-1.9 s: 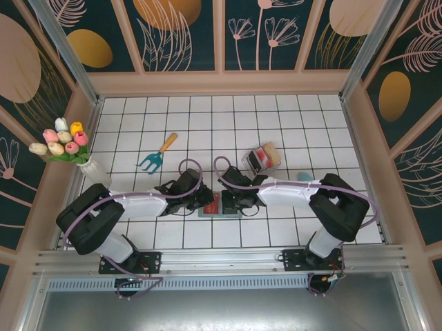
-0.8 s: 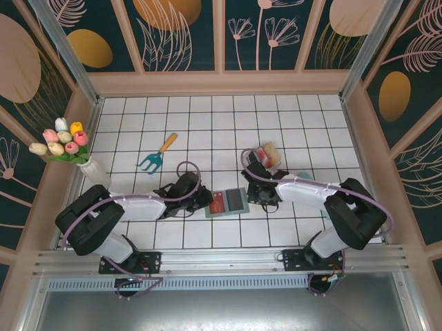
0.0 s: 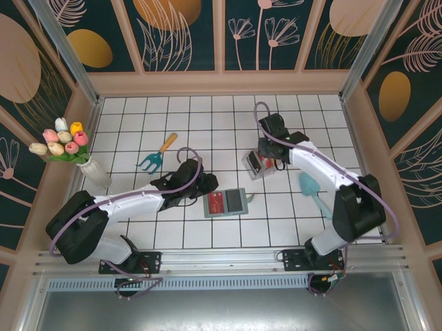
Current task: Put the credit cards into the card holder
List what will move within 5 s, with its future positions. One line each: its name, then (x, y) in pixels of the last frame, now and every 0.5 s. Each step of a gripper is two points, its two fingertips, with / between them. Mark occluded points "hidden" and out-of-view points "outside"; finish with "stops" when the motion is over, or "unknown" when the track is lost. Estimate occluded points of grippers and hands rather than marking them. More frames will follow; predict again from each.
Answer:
clear plastic card box: (262, 161) (262, 161) (258, 161) (250, 162) (248, 163) (248, 163) (250, 162) (253, 162) stops
gold credit card: hidden (272, 154) (269, 157) (262, 160) (260, 161) (261, 161) (262, 160) (264, 159) (265, 160) (256, 173) (248, 187)
robot's left gripper: (210, 184)/(216, 182) (207, 184)/(214, 181) (207, 183)/(214, 181) (207, 184)/(214, 182) (207, 182)/(217, 179) (216, 178)/(227, 174) (216, 178)/(228, 174) (216, 179)/(227, 175) (216, 178)/(228, 174) (215, 179)/(227, 175) (200, 185)/(213, 181)
robot's right gripper: (265, 148)/(275, 148) (273, 148)/(287, 149) (258, 150)/(272, 154) (254, 154)/(268, 156) (259, 154)/(274, 153) (258, 156)/(273, 155) (263, 154)/(273, 153) (266, 154)/(272, 153) (269, 153)/(272, 153) (265, 149)/(267, 149) (247, 153)/(247, 153)

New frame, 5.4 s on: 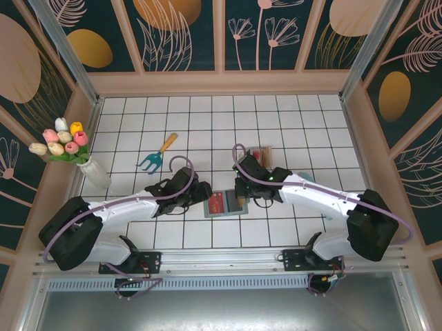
gold credit card: (241, 197) (243, 198) (243, 198) (238, 196) (228, 194) (231, 199) (228, 201) (226, 203) (223, 203) (219, 204) (215, 205)
robot's left gripper: (196, 195)/(209, 191) (200, 198)/(211, 194) (203, 200)/(211, 197) (203, 200)/(211, 197) (198, 196)/(207, 192) (199, 200)/(208, 196) (202, 202)/(208, 199) (204, 201)/(208, 199) (204, 201)/(208, 199) (204, 202)/(208, 200) (202, 204)/(207, 202)
robot's right gripper: (242, 188)/(242, 188) (246, 191)/(246, 191) (243, 191)/(243, 191) (242, 190)/(242, 190) (229, 190)/(230, 190) (235, 193)/(236, 193) (233, 196)/(233, 196) (232, 197)/(232, 198) (229, 195)/(229, 196) (226, 198)/(226, 198) (220, 201)/(221, 202)

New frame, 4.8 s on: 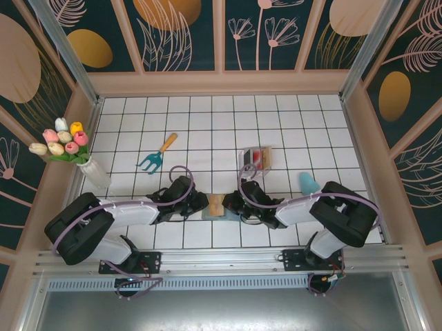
robot's left gripper: (203, 204)/(207, 202) (203, 204)/(207, 202) (202, 203)/(206, 201) (195, 197)/(203, 193) (205, 178)/(215, 173) (206, 179)/(219, 174) (198, 200)/(214, 195) (201, 204)/(214, 200) (209, 202)/(214, 200) (221, 197)/(226, 195) (228, 201)/(235, 198)
robot's right gripper: (223, 201)/(224, 201) (222, 202)/(227, 205) (220, 207)/(221, 208) (225, 183)/(234, 184) (250, 159)/(264, 159) (247, 161)/(260, 161) (235, 200)/(252, 201) (242, 207)/(252, 209) (248, 209)/(250, 210) (239, 204)/(240, 204) (247, 199)/(251, 201)

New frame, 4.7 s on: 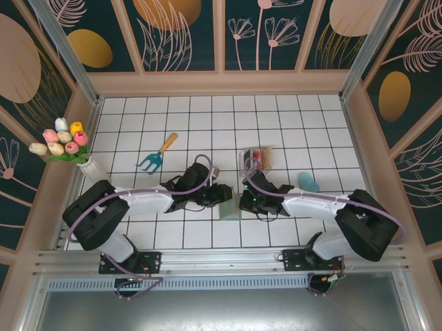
robot's left gripper: (227, 199)/(233, 196) (227, 201)/(235, 198) (216, 202)/(227, 199) (218, 201)/(228, 199) (219, 200)/(229, 199) (219, 200)/(229, 199) (219, 200)/(229, 199) (220, 200)/(229, 199) (222, 200)/(229, 199) stops
robot's right gripper: (243, 204)/(245, 204) (244, 197)/(249, 199) (245, 195)/(254, 198) (242, 196)/(251, 199) (247, 198)/(249, 199) (247, 198)/(251, 199) (247, 198)/(251, 199) (248, 198)/(249, 198) (238, 199)/(238, 199) (236, 200)/(237, 200) (235, 202)/(235, 202)

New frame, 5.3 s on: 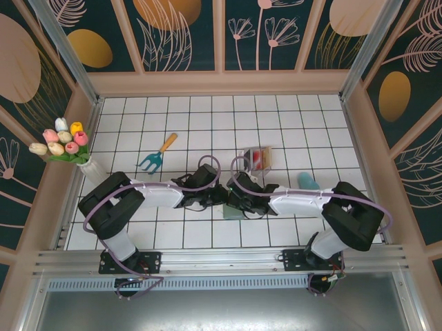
robot's right gripper: (235, 202)/(235, 202) (240, 199)/(241, 199) (238, 199)/(238, 199) (238, 198)/(238, 198) (238, 199)/(238, 199) (237, 201)/(238, 201) (237, 202)/(237, 202) (235, 199)/(237, 199) (234, 192)/(241, 194) (236, 199)/(245, 200) (238, 200)/(242, 200)

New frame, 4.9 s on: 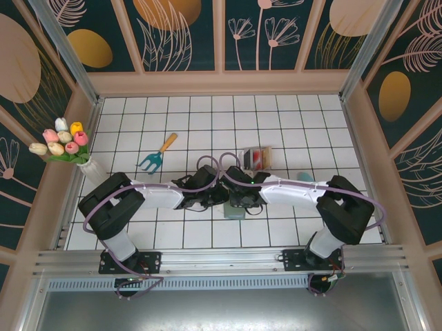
robot's right gripper: (236, 200)/(243, 200) (239, 199)/(240, 199) (237, 199)/(238, 199) (235, 199)/(236, 199) (235, 201)/(235, 201) (234, 200)/(235, 200) (238, 192)/(238, 192) (242, 192)/(242, 192) (243, 199)/(243, 199) (244, 197)/(246, 197) (238, 203)/(244, 203)

